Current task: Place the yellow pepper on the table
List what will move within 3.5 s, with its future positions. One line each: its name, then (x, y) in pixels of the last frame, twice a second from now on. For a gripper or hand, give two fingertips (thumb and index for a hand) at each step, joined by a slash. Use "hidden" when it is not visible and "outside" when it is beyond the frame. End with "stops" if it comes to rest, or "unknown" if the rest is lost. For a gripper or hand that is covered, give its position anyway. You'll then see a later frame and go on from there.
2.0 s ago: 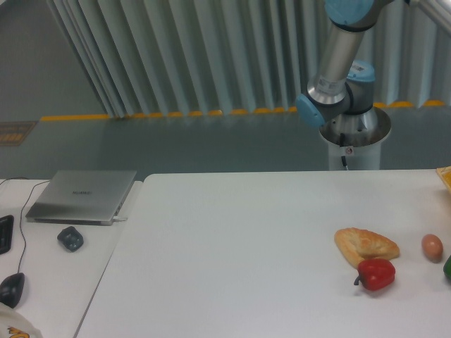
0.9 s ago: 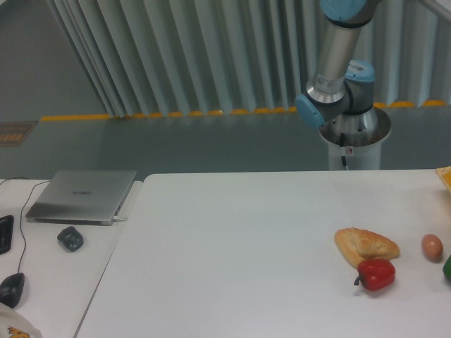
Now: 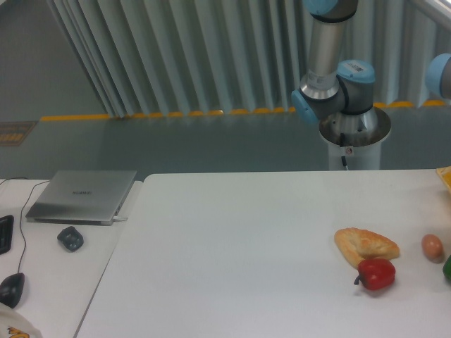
yellow bell pepper: hidden (450, 227) (426, 253) (417, 267) (421, 282) (429, 295) stops
human hand: outside outside outside (1, 281)/(8, 270) (4, 268)/(11, 258) (9, 257)/(17, 246) stops
gripper: outside outside (442, 259)/(435, 247) (435, 271)/(426, 258) (439, 279)/(417, 248) (442, 267)/(419, 239) (448, 250)/(423, 219) (450, 251)/(424, 219)

